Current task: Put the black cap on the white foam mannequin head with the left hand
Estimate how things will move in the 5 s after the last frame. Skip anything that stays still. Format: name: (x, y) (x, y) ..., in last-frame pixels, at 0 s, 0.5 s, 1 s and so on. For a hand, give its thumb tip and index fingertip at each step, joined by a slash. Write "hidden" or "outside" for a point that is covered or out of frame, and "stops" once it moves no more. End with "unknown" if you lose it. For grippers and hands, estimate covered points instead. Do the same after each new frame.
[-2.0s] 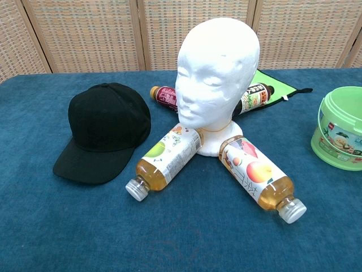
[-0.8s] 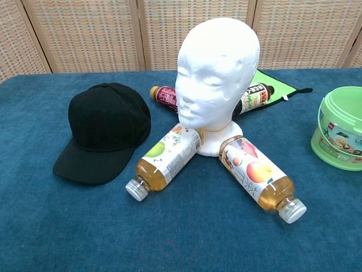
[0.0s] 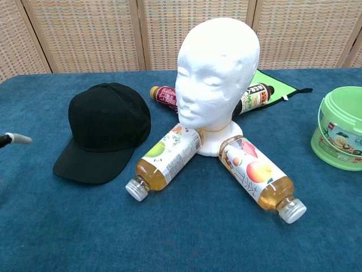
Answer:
black baseball cap: (105, 131) (105, 131) (105, 131) (111, 127) (113, 127) (115, 126) (117, 120) (115, 96) (125, 55) (152, 14) (217, 0)
left robot hand: (1, 181)/(31, 141) (25, 184)/(54, 145) (51, 181)/(77, 141) (66, 172)/(90, 136) (75, 170)/(94, 145) (79, 166)/(94, 144) (79, 156)/(94, 137) (75, 122)/(90, 110) (72, 94)/(86, 85) outside (184, 0)/(198, 0)

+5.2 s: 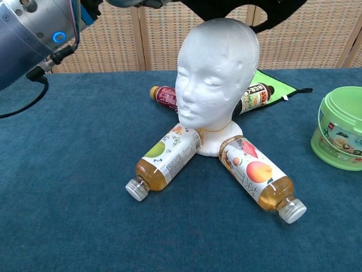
black baseball cap: (244, 0) (251, 15) (241, 23) (231, 30) (223, 41) (221, 49) (214, 53) (214, 53) (214, 53) (213, 52) (210, 57)
left robot hand: (184, 0)/(198, 0) (200, 20)/(215, 15) (191, 28)/(206, 20) (181, 32)/(193, 26) (176, 42)/(181, 37) (165, 39)/(175, 31) (158, 45)/(168, 37) (157, 44)/(166, 35) (157, 42)/(167, 33) (156, 39)/(164, 28) (152, 51)/(161, 41)

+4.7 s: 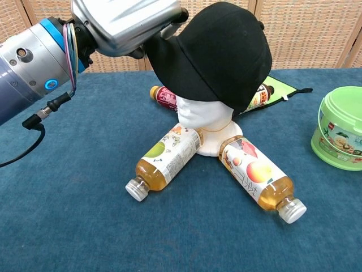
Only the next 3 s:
black baseball cap: (212, 56) (209, 59) (205, 63) (207, 65) stops
left robot hand: (156, 46)/(163, 37) (150, 54)/(159, 45) (143, 65)/(152, 56) (135, 79)/(145, 62) (127, 87)/(150, 60) (104, 86)/(148, 11) (23, 122)/(52, 33)

